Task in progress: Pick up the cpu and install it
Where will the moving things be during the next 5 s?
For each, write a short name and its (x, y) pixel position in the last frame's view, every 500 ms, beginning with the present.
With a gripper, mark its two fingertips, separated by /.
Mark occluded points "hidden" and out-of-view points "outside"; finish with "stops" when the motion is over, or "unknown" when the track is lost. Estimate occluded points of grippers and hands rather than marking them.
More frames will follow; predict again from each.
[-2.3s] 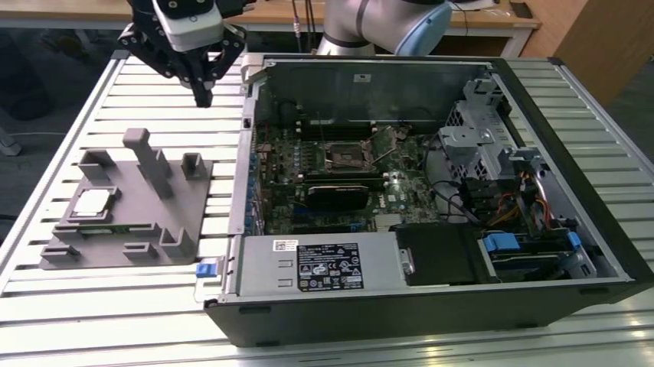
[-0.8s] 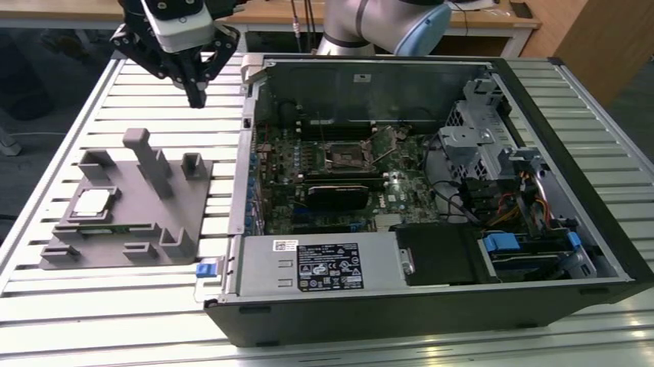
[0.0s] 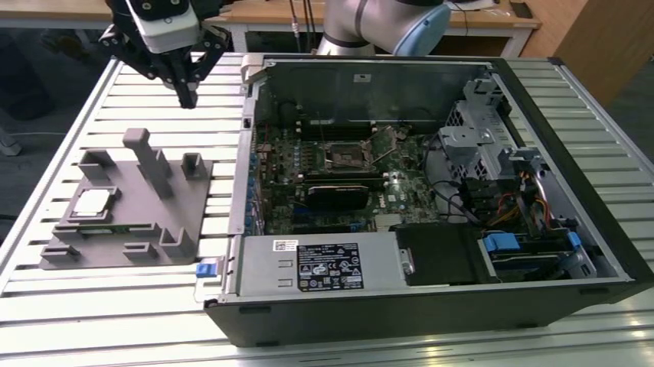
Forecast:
gripper: (196, 118)/(195, 118) (190, 118)/(189, 118) (186, 118)/(185, 118) (182, 119)/(182, 119) (179, 119)/(179, 119) (176, 120)/(176, 120) (174, 120)/(173, 120) (171, 120)/(170, 120) (167, 121)/(166, 121) (161, 121)/(160, 121) (151, 121)/(151, 121)

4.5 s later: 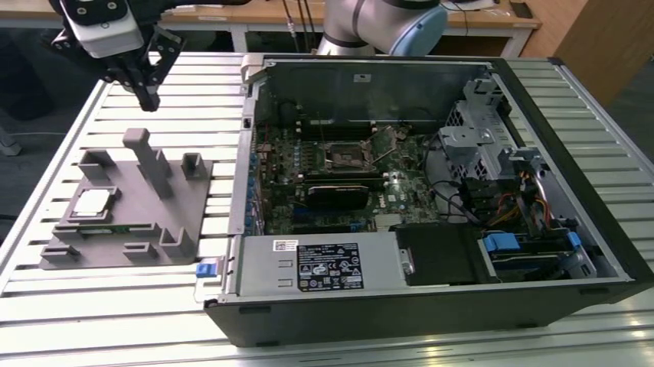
gripper: (161, 121)/(160, 121) (151, 121)/(151, 121) (137, 120)/(136, 120) (119, 121)/(119, 121) (103, 123)/(103, 123) (93, 123)/(92, 123) (81, 124)/(81, 124) (70, 125)/(70, 125) (61, 125)/(61, 125) (56, 126)/(55, 126) (55, 127)/(55, 127)

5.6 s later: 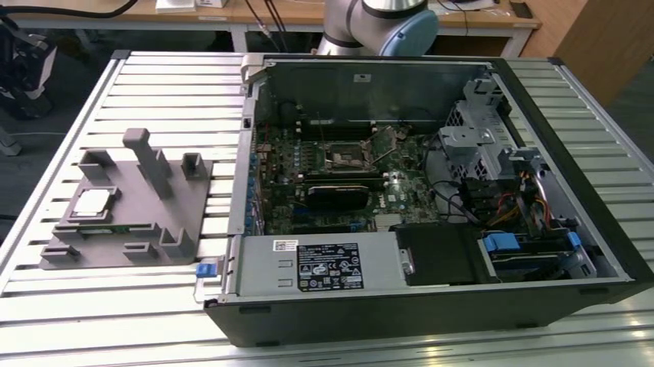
gripper: (56, 128)/(56, 128) (57, 129)/(57, 129) (58, 131)/(58, 131) (66, 138)/(56, 138) (77, 144)/(49, 144) (83, 149)/(43, 149) (90, 153)/(37, 153) (93, 157)/(41, 157) (97, 162)/(45, 161) (99, 165)/(48, 164) (100, 165)/(49, 165)

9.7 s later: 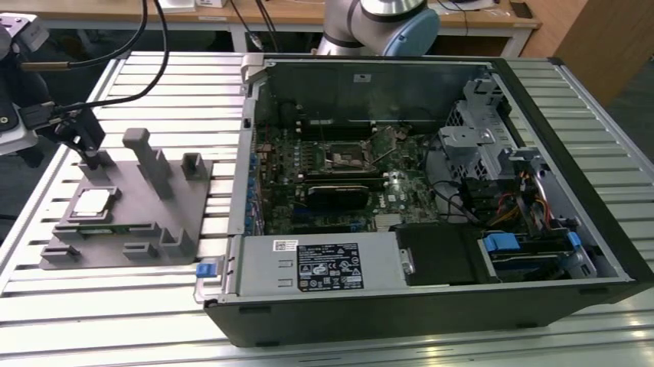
gripper: (105, 175)/(55, 174) (106, 177)/(56, 175) (107, 178)/(58, 177) (108, 179)/(59, 178) (109, 181)/(60, 180) (110, 182)/(61, 181) (111, 183)/(62, 182) (111, 185)/(63, 183) stops

